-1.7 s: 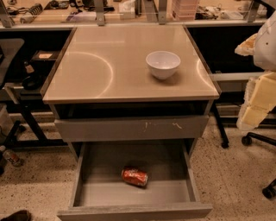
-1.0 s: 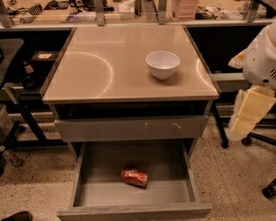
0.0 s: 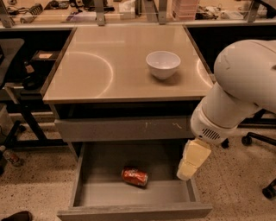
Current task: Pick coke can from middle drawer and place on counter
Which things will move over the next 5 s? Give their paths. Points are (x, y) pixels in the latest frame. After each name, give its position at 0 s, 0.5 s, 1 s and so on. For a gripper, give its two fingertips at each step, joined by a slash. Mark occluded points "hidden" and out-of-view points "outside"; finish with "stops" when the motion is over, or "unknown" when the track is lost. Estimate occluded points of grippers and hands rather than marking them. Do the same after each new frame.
robot gripper with yellow fingers: (181, 178)/(193, 118) (171, 184)/(185, 129) (156, 190)/(172, 142) (143, 195)/(162, 152) (141, 196)/(158, 156) (136, 194)/(152, 157) (133, 192)/(149, 157) (131, 191)/(147, 157) (125, 192)/(140, 161) (122, 190)/(135, 161) (121, 189)/(134, 161)

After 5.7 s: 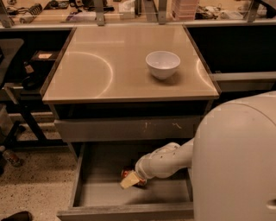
red coke can: (135, 177) (135, 177) (135, 177) (135, 177) (135, 177) (135, 177) (132, 177) (130, 178) (129, 179) (128, 180) (126, 179)
robot gripper with yellow fingers: (122, 187)/(134, 161) (125, 191)/(136, 165) (127, 194)/(139, 168) (126, 194)/(138, 168) (123, 194)/(134, 167) (124, 192)/(134, 169) (126, 188)/(135, 171) (128, 185)/(135, 173) (127, 186)/(135, 174) (126, 187)/(134, 175) (124, 186)/(132, 174)

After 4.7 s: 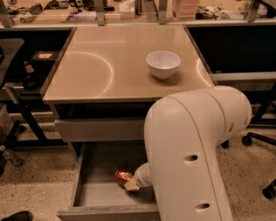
red coke can: (127, 180) (126, 178) (126, 175) (126, 171) (125, 167) (126, 169) (132, 171) (132, 169) (127, 162) (125, 154) (125, 147)
robot gripper with yellow fingers: (125, 187)/(133, 175) (124, 186)/(132, 173) (124, 183)/(132, 170) (123, 180)/(132, 166) (122, 175)/(131, 161) (123, 177)/(132, 163) (128, 179)/(138, 164) (129, 177)/(139, 163) (123, 171)/(133, 156) (121, 162)/(132, 147) (122, 155)/(132, 140)

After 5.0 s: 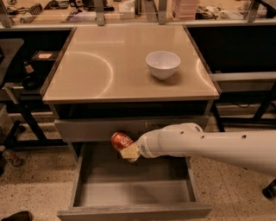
red coke can: (125, 147) (129, 146) (130, 142) (131, 138) (130, 131) (126, 120) (126, 111) (123, 96) (121, 88) (117, 80) (110, 72)
robot gripper with yellow fingers: (122, 155)/(132, 140) (125, 154)/(136, 139) (126, 152)/(137, 135) (127, 148)/(138, 130) (125, 141)/(138, 122) (121, 131)/(134, 111) (121, 123)/(135, 102) (119, 108)/(132, 86) (117, 100)/(130, 79) (113, 91)/(126, 71) (107, 82)/(118, 63)

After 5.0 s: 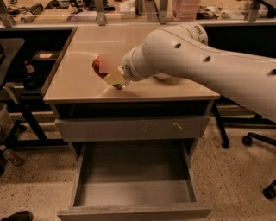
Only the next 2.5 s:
red coke can: (110, 72) (102, 74) (94, 76) (95, 76) (98, 73) (102, 74)
robot gripper with yellow fingers: (107, 82)/(118, 63) (99, 83)/(110, 66) (91, 85)/(101, 67) (92, 85)/(102, 67) (95, 82)/(105, 65) (88, 88)/(107, 58)

